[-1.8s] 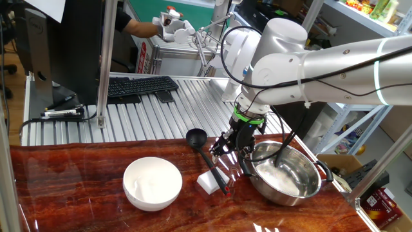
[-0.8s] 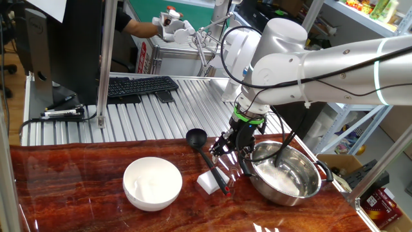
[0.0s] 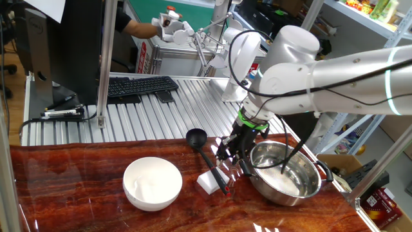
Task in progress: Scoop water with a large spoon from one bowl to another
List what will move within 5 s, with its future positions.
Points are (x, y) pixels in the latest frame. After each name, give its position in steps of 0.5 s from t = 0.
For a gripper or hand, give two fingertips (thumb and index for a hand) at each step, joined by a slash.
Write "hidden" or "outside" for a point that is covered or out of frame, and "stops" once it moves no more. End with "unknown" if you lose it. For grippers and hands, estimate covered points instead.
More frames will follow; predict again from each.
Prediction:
gloved human hand: (164, 24)/(169, 21) (164, 25)/(169, 22) (164, 26)/(169, 24) (163, 28)/(168, 25) (163, 29)/(168, 27) (163, 31)/(168, 28) stops
gripper: (217, 166)/(232, 164) (219, 167)/(223, 167) (221, 168)/(221, 168) (221, 170)/(221, 170) (220, 173)/(220, 173) (219, 174)/(219, 174) (217, 173)/(217, 173) (216, 170)/(216, 170) stops

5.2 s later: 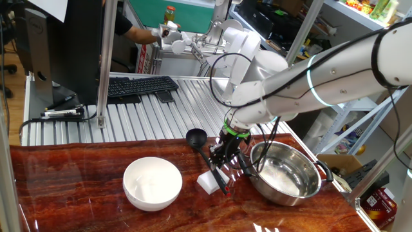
gloved human hand: (163, 33)/(168, 31) (162, 34)/(167, 32) (162, 35)/(167, 33) (162, 35)/(167, 33) (162, 35)/(167, 33) (162, 33)/(168, 31) (164, 28)/(169, 26) (167, 22)/(172, 19) (170, 19)/(176, 16) stops

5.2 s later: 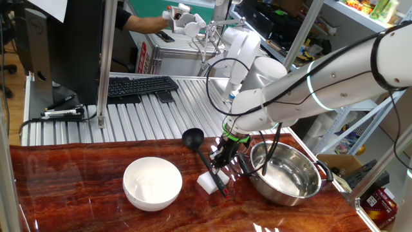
gloved human hand: (173, 17)/(179, 15) (173, 17)/(179, 15) (172, 17)/(179, 15) (172, 18)/(178, 15) (171, 19)/(177, 16) (169, 20)/(175, 18) (168, 23)/(174, 20) (166, 25)/(172, 23) (167, 24)/(173, 22) stops
gripper: (213, 173)/(213, 173) (213, 173)/(213, 173) (212, 173)/(215, 173) (210, 174)/(217, 172) (210, 174)/(217, 172) (210, 174)/(217, 172) (210, 174)/(217, 172) (206, 176)/(215, 174) (196, 181)/(205, 179) (201, 175)/(209, 173) (204, 177)/(208, 176)

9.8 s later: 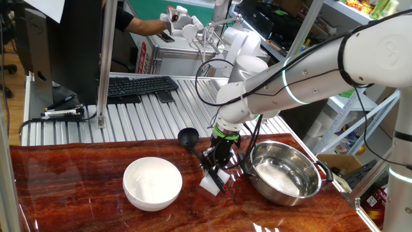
black ladle: (204, 160) (204, 160) (204, 160) (204, 160) (203, 160) (202, 158) (203, 155) (203, 153) (206, 150) (210, 147) (214, 146)
gloved human hand: (170, 19)/(176, 17) (170, 19)/(176, 16) (171, 19)/(176, 16) (170, 18)/(176, 15) (170, 18)/(176, 15) (170, 17)/(176, 14) (170, 15)/(176, 12) (170, 12)/(176, 10) (171, 11)/(177, 8) (173, 8)/(179, 6) (175, 6)/(181, 4)
gripper: (205, 176)/(214, 174) (205, 175)/(214, 174) (206, 174)/(211, 174) (207, 174)/(211, 174) (206, 174)/(211, 173) (206, 172)/(210, 171) (206, 170)/(211, 169) (207, 167)/(211, 166) (208, 163)/(213, 162) (213, 161)/(217, 160) (220, 162)/(225, 162)

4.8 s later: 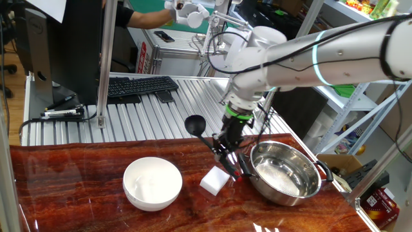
black ladle: (212, 146) (217, 146) (219, 144) stops
gloved human hand: (174, 7)/(180, 5) (176, 5)/(182, 3) (177, 3)/(182, 1) (177, 3)/(183, 1) (176, 3)/(182, 1) (173, 2)/(179, 0) (167, 2)/(173, 0) (162, 3)/(168, 1) (159, 7)/(164, 5) (152, 16)/(157, 11) (150, 20)/(154, 16)

